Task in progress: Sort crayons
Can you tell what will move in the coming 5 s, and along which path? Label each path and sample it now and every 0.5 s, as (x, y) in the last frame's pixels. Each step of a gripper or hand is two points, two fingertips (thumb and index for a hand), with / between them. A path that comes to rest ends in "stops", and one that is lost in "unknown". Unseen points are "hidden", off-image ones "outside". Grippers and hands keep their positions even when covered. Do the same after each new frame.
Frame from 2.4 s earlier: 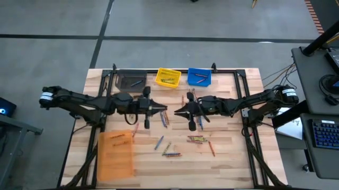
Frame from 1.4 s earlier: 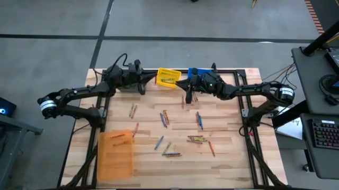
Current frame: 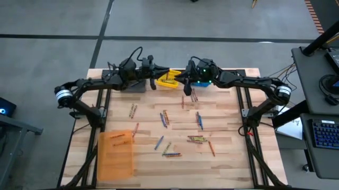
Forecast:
red crayon: (167, 74) (170, 73) (171, 74) (173, 73) (179, 69) hidden hidden hidden hidden hidden hidden
robot's left gripper: (169, 69)/(169, 69) (171, 68)/(171, 68) (172, 69)/(172, 69) (172, 68)/(172, 69) (170, 65)/(171, 69) (170, 64)/(171, 69) (170, 64)/(171, 69) (170, 64)/(171, 69) (171, 71)/(172, 75) (161, 85)/(163, 89) (137, 99)/(140, 102)
robot's right gripper: (174, 78)/(175, 76) (171, 77)/(173, 71) (168, 77)/(169, 72) (168, 74)/(168, 73) (175, 71)/(176, 71) (199, 71)/(199, 71) (200, 76)/(200, 76) (199, 76)/(200, 74) (198, 73)/(199, 71) (199, 82)/(200, 80) (199, 84)/(200, 81)

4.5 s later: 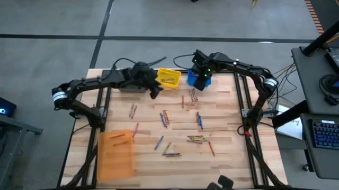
yellow crayon: (131, 110) (131, 110) (131, 110) (131, 110) (131, 110) (131, 110) (131, 107) (133, 102) hidden hidden hidden
robot's left gripper: (161, 85)/(163, 89) (137, 99)/(140, 102) (130, 106)/(133, 109) (130, 104)/(134, 107) (130, 104)/(134, 107) (133, 105)/(133, 106) (134, 103)/(134, 103) (143, 94)/(143, 94) (157, 80)/(157, 80) (165, 72)/(165, 72) (170, 73)/(170, 73)
robot's right gripper: (199, 82)/(200, 80) (199, 84)/(200, 81) (197, 83)/(198, 81) (197, 83)/(197, 81) (196, 82)/(197, 80) (195, 82)/(196, 80) (195, 82)/(196, 80) (198, 84)/(198, 82) (200, 90)/(201, 88) stops

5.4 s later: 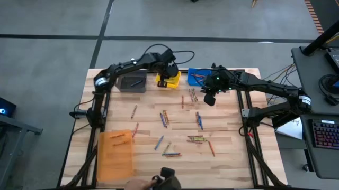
human hand: (150, 187)/(156, 180) (154, 182)/(161, 175) (153, 180)/(160, 172) outside outside outside outside outside outside outside outside
robot's left gripper: (169, 77)/(169, 77) (170, 80)/(170, 80) (171, 79)/(170, 80) (169, 77)/(168, 78) (161, 75)/(161, 76) (148, 85)/(149, 87) (137, 100)/(138, 101) (131, 108)/(132, 109) (132, 109)/(133, 110) (141, 116)/(143, 117) (136, 120)/(138, 123)
robot's right gripper: (201, 91)/(201, 89) (201, 91)/(202, 89) (201, 91)/(202, 89) (201, 92)/(201, 90) (200, 91)/(201, 89) (199, 90)/(199, 88) (196, 87)/(197, 86) (195, 86)/(196, 84) (195, 86)/(196, 84) (195, 86)/(196, 84) (197, 88)/(198, 86)

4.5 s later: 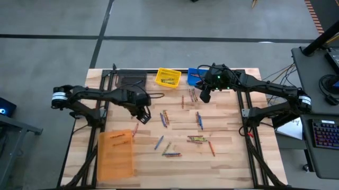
red crayon: (136, 130) (136, 130) (136, 130) (136, 130) (137, 131) (141, 120) (163, 99) (183, 86) stops
robot's left gripper: (141, 116)/(143, 117) (136, 120)/(138, 123) (135, 122)/(137, 125) (136, 123)/(138, 125) (142, 123)/(142, 123) (148, 114)/(148, 114) (169, 87)/(169, 87) (185, 83)/(185, 83) stops
robot's right gripper: (195, 86)/(196, 84) (197, 88)/(198, 86) (197, 88)/(198, 86) (197, 88)/(198, 86) (197, 89)/(198, 87) (199, 91)/(200, 89) (201, 92)/(202, 90) (191, 88)/(192, 86) (187, 89)/(188, 85) (182, 89)/(182, 84) (182, 86)/(182, 86)

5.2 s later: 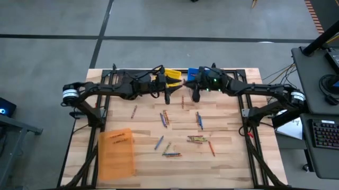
red crayon: (185, 84) hidden hidden hidden (198, 79) hidden hidden hidden hidden hidden hidden
robot's left gripper: (181, 81)/(182, 85) (168, 79)/(169, 85) (164, 79)/(165, 85) (165, 87)/(166, 93) (153, 94)/(154, 98) (146, 94)/(146, 98) (145, 94)/(146, 98) (145, 94)/(146, 98) (145, 94)/(146, 98) (145, 94)/(146, 98) (142, 92)/(143, 96)
robot's right gripper: (184, 82)/(184, 82) (194, 75)/(195, 75) (197, 76)/(198, 75) (197, 76)/(198, 73) (193, 80)/(195, 79) (185, 91)/(187, 89) (183, 98)/(186, 95) (182, 100)/(185, 97) (182, 100)/(184, 98) (182, 101)/(182, 100) (174, 97)/(174, 97)

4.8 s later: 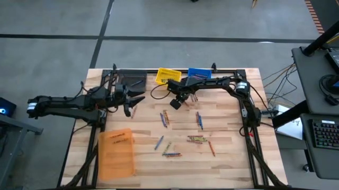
orange crayon: (185, 102) (165, 113) (145, 125) (130, 134) (126, 138) (125, 141) (124, 144) (125, 145) (124, 148) stops
robot's left gripper: (144, 92)/(145, 96) (135, 92)/(134, 96) (127, 90)/(125, 94) (123, 89)/(121, 93) (123, 89)/(121, 93) (123, 89)/(121, 93) (124, 90)/(122, 94) (124, 90)/(122, 94) (124, 90)/(122, 94) (126, 90)/(124, 94) (137, 95)/(137, 99)
robot's right gripper: (180, 99)/(180, 99) (156, 102)/(156, 102) (137, 120)/(137, 120) (131, 128)/(131, 128) (123, 135)/(123, 135) (121, 138)/(121, 138) (123, 140)/(123, 140) (124, 141)/(124, 141) (124, 142)/(124, 139) (129, 140)/(129, 137) (164, 134)/(163, 132)

